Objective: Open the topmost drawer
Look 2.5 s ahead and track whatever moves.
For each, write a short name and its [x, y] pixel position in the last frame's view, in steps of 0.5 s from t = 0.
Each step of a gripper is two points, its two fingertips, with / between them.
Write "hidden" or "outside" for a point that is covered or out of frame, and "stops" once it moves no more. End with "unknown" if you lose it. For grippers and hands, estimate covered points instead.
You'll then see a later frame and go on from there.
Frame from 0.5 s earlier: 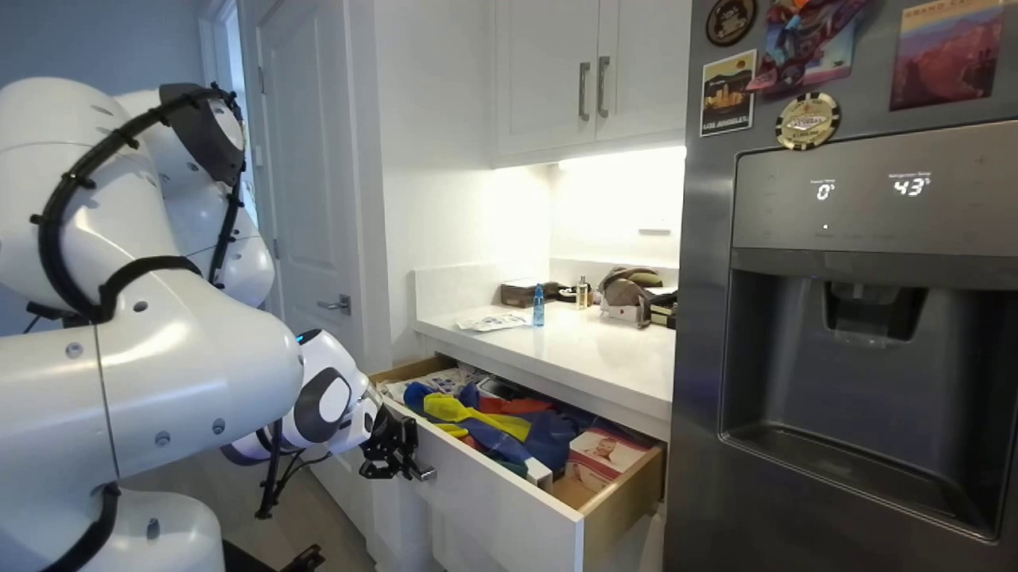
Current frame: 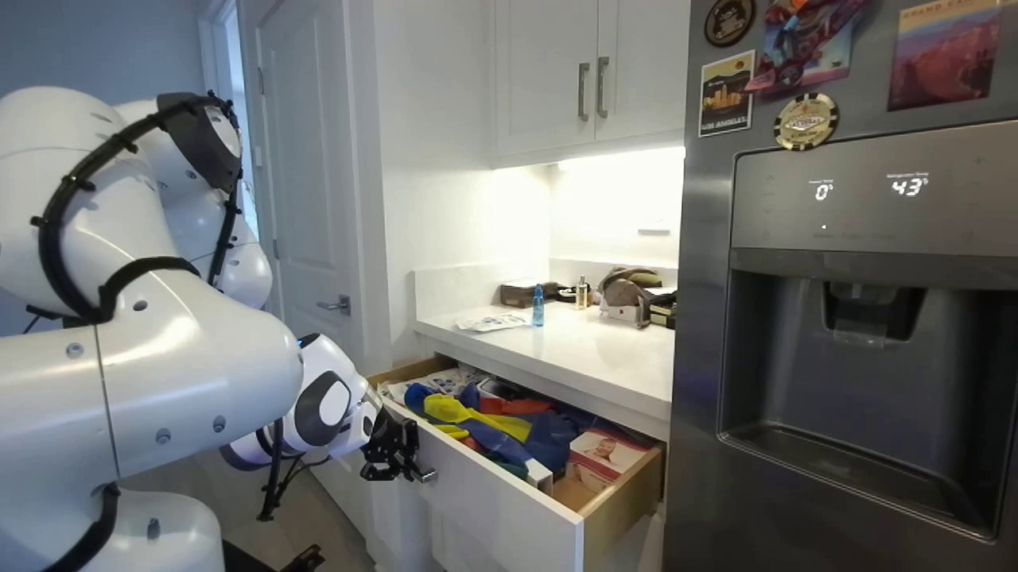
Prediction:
gripper: [413, 475]/[417, 469] [405, 486]/[420, 464] [412, 438]/[433, 404] [409, 397]/[428, 367] [406, 353]/[423, 325] [411, 320]/[426, 292]

